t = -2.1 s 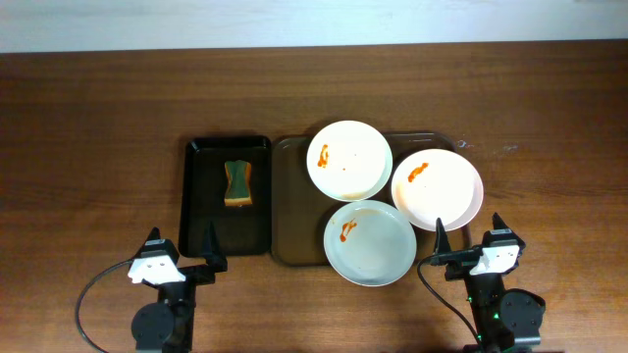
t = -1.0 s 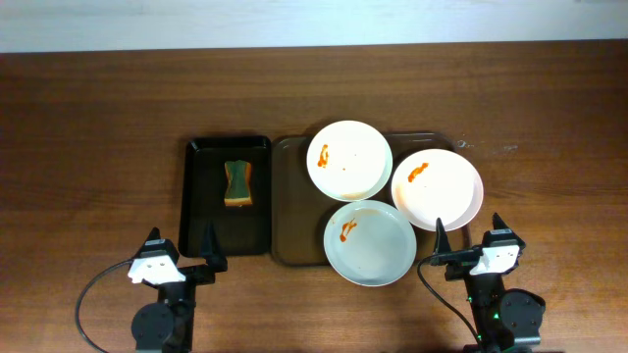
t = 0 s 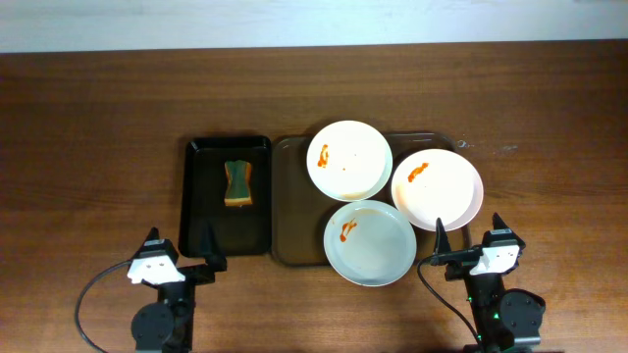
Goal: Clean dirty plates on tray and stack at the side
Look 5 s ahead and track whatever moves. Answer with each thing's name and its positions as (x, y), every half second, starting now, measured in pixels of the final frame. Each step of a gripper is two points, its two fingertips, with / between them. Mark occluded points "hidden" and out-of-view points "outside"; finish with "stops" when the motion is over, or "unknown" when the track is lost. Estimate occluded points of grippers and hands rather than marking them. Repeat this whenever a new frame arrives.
green and yellow sponge: (238, 183) (238, 183) (238, 183) (238, 183) (238, 183) (236, 182) (234, 180) (233, 181) (233, 180) (235, 151) (310, 141)
white plate: (349, 161) (349, 161) (349, 161) (348, 161) (344, 162) (339, 163) (335, 164) (328, 167) (333, 173) stops
robot's left gripper: (157, 229)/(206, 220) (152, 192)/(211, 192) (204, 155)/(243, 151) (214, 159)/(244, 156) (226, 201)/(248, 200) (220, 169)/(254, 168) (220, 186)/(249, 184) (219, 186)/(250, 184) (235, 184)/(235, 184) (224, 163)/(224, 163) (335, 149)/(335, 149)
robot's right gripper: (441, 220)/(492, 215) (456, 180)/(514, 177) (382, 154)/(413, 154) (375, 165)/(386, 164) (365, 172)/(392, 170) (351, 174)/(390, 174) (361, 174)/(378, 174) (368, 173)/(369, 173) (372, 168)/(372, 168) stops

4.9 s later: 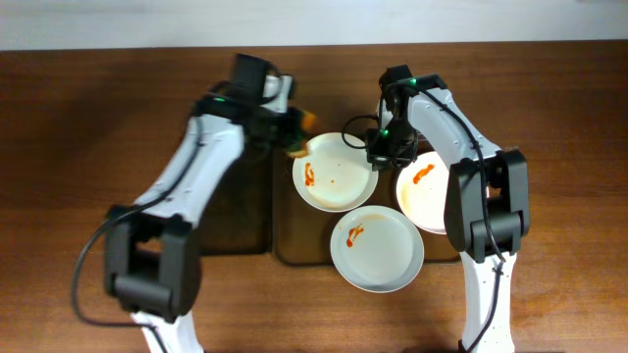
green and yellow sponge: (301, 135) (344, 162) (343, 163) (324, 167) (313, 152) (328, 165) (327, 173) hidden (313, 141) hidden hidden
robot's left gripper: (302, 134)/(302, 134) (345, 160)/(357, 160) (345, 169)/(345, 169) (325, 175)/(325, 175) (302, 152)/(302, 152) (317, 162)/(317, 162) (327, 180)/(327, 180) (309, 167)/(309, 167) (304, 135)/(304, 135) (312, 162)/(312, 162) (291, 143)/(291, 143)

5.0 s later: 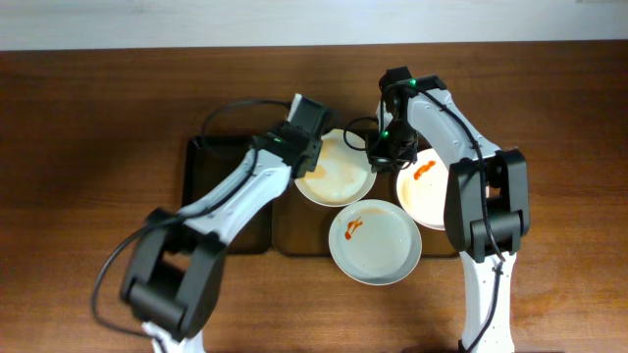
white plate: (335, 168) (335, 168) (335, 168) (339, 147) (357, 143) (406, 129) (511, 166) (554, 180) stops
pale blue plate: (375, 242) (375, 242) (375, 242) (377, 244) (377, 244) (377, 244) (377, 244) (377, 244) (374, 243) (368, 242) (352, 199)
robot's left gripper: (291, 143)/(291, 143) (221, 186)/(221, 186) (212, 189)/(248, 185) stops
robot's right gripper: (373, 170)/(377, 171) (364, 169)/(387, 172) (374, 168)/(384, 169) (378, 132)/(379, 132) (380, 137)/(380, 137) (460, 135)/(460, 135) (597, 200)/(597, 200) (526, 173)/(550, 192) (410, 268)/(430, 272) (410, 265)/(414, 266) (400, 204)/(400, 204)

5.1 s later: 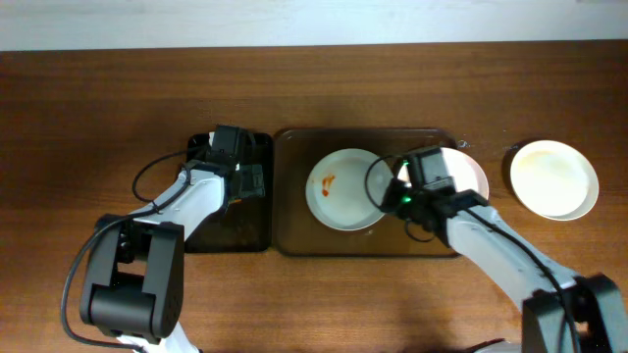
pale blue plate: (349, 189) (337, 198) (336, 196) (335, 192) (335, 192) (335, 192) (335, 192) (338, 193) (340, 194) (337, 194) (335, 194)
robot's left gripper: (210, 188)/(252, 184) (209, 188)/(252, 184) (226, 180)/(267, 173) (227, 170)/(265, 163) (222, 170)/(262, 164) (221, 195)/(251, 191) (219, 179)/(253, 174) (222, 200)/(249, 196) (218, 176)/(244, 173) (229, 182)/(229, 182) (226, 179)/(226, 179)
robot's right gripper: (393, 200)/(393, 200) (381, 176)/(401, 181) (361, 187)/(385, 190) (371, 195)/(382, 196) (370, 195)/(383, 197) (361, 204)/(384, 207) (366, 209)/(390, 212) (374, 205)/(386, 207) (376, 207)/(383, 208) (367, 192)/(389, 195) (366, 184)/(404, 196)

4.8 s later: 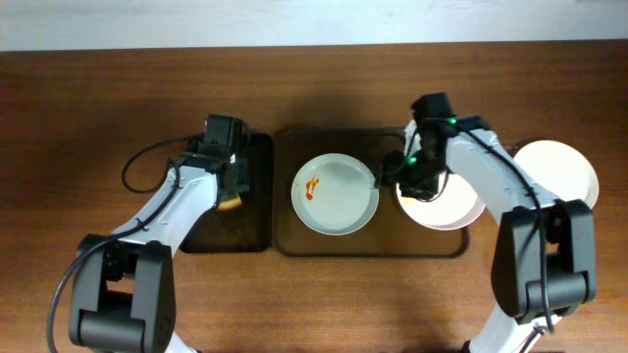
green and yellow sponge: (228, 188) (231, 186) (262, 166) (281, 156) (306, 171) (319, 187) (320, 194) hidden hidden (316, 184) (317, 194)
robot's left gripper: (225, 178)/(225, 178) (227, 177)/(227, 177) (264, 139)/(264, 139) (284, 145)/(284, 145) (312, 158)/(312, 158) (321, 180)/(338, 184) (321, 197)/(324, 197) (321, 193)/(321, 193) (307, 168)/(307, 168) (302, 142)/(302, 142) (315, 200)/(315, 200)
robot's right gripper: (375, 185)/(400, 193) (378, 188)/(390, 192) (372, 198)/(390, 202) (374, 203)/(380, 205) (374, 204)/(374, 204) stops

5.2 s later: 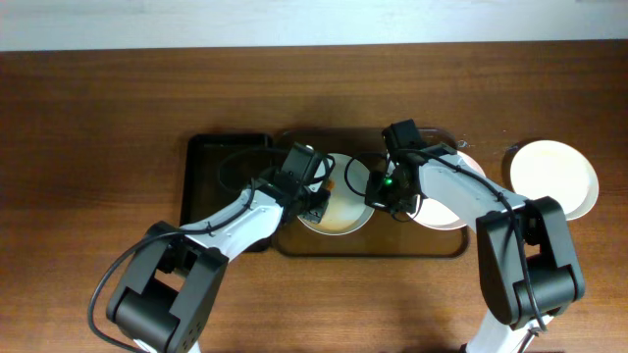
green and yellow sponge: (318, 200) hidden (329, 175) (287, 133) hidden (224, 198) stops
pale blue plate: (333, 194) (333, 194) (333, 195) (332, 197) (332, 198) (340, 191) (360, 173) (377, 157) (452, 145) (578, 173) (551, 180)
robot's left gripper: (316, 198)/(316, 198) (298, 154)/(298, 154) (332, 173)/(332, 173) (288, 141)/(288, 141) (215, 185)/(215, 185) (202, 201)/(245, 194) stops
robot's right gripper: (373, 205)/(373, 206) (373, 206)/(373, 206) (373, 206)/(373, 206) (371, 206)/(371, 206) (362, 204)/(379, 209) (374, 208)/(374, 208) (390, 159)/(390, 159) (362, 145)/(362, 145) (523, 154)/(523, 154) (613, 202)/(613, 203) (544, 194)/(560, 214)

